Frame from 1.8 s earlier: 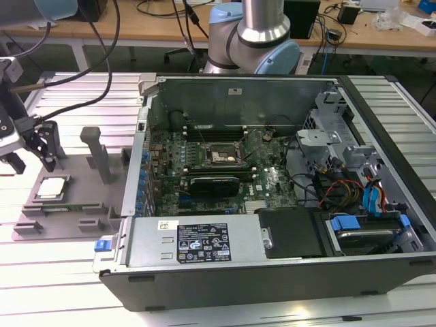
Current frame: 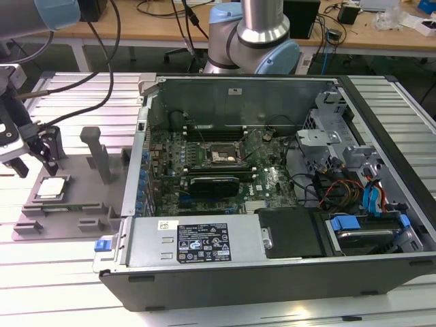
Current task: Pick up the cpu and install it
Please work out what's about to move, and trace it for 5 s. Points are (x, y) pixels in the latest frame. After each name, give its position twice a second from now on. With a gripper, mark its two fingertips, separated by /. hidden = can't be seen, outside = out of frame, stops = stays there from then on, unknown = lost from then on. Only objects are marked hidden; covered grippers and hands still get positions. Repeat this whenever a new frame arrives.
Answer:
gripper: (56, 177)/(29, 179) (57, 178)/(30, 180) (58, 179)/(30, 181) (58, 179)/(31, 181) (59, 180)/(32, 182) (59, 180)/(32, 183) (59, 181)/(33, 183) (60, 182)/(33, 184) (60, 183)/(34, 185) (61, 184)/(34, 186) (63, 185)/(36, 188)

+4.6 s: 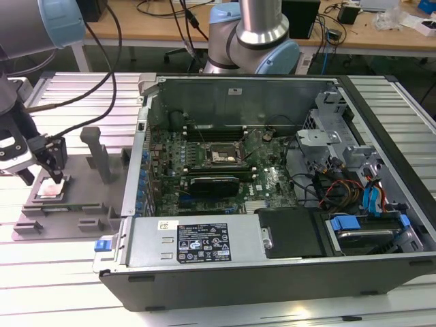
gripper: (61, 184)/(35, 186) (63, 186)/(37, 188) (64, 187)/(38, 189) (65, 188)/(39, 190) (66, 189)/(40, 191) (67, 189)/(41, 191) (69, 188)/(38, 190) stops

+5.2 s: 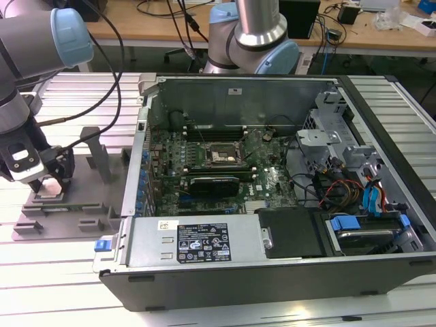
silver square CPU: (51, 187) (52, 187) (52, 187) (51, 186) (50, 185) (48, 182) (46, 181) (45, 179) (43, 177) (42, 175) (40, 173)
gripper: (70, 191)/(39, 193) (67, 192)/(43, 194) (67, 192)/(43, 194) (66, 191)/(42, 193) (65, 189)/(41, 191) (64, 187)/(40, 189) (63, 185)/(39, 187) (62, 184)/(37, 186) (61, 182)/(36, 184) (60, 180)/(35, 182) (58, 177)/(33, 179)

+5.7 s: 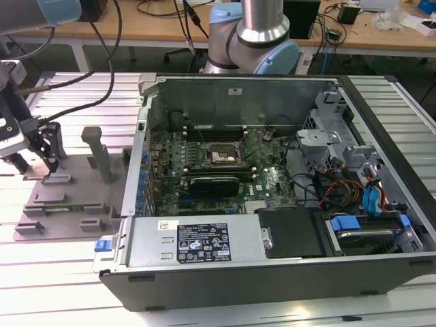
silver square CPU: (37, 170) (35, 168) (34, 167) (33, 166) (33, 166) (33, 166) (33, 166) (33, 165) (32, 164) (30, 163) (29, 161)
gripper: (56, 173)/(30, 175) (54, 171)/(28, 173) (54, 170)/(28, 172) (54, 170)/(27, 171) (54, 169)/(27, 171) (53, 169)/(27, 171) (53, 169)/(27, 171) (53, 169)/(27, 171) (52, 168)/(26, 170) stops

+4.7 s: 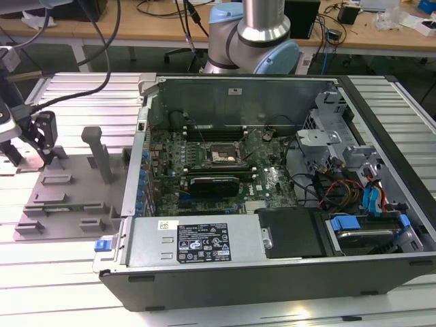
silver square CPU: (30, 162) (29, 160) (27, 158) (25, 156) (23, 153) (20, 150) (18, 146) (16, 143) (13, 139) (11, 135) (9, 131)
gripper: (51, 166)/(25, 168) (50, 164)/(24, 166) (49, 162)/(22, 164) (48, 160)/(20, 162) (46, 158)/(19, 159) (45, 155)/(17, 156) (43, 151)/(14, 153) (41, 148)/(12, 150) (39, 145)/(9, 146) (37, 141)/(7, 142) (35, 137)/(4, 139)

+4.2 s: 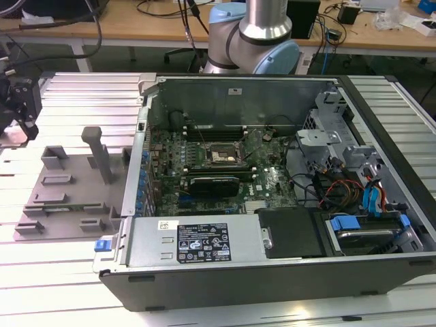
silver square CPU: (12, 137) (10, 133) (8, 129) (5, 125) (3, 122) (1, 116) (0, 111) (0, 108) stops
gripper: (38, 143)/(8, 145) (36, 140)/(6, 141) (34, 136)/(3, 138) (32, 133)/(1, 134) (30, 129)/outside (27, 124)/outside (24, 119)/outside (22, 116)/outside (22, 116)/outside (22, 116)/outside (27, 116)/outside

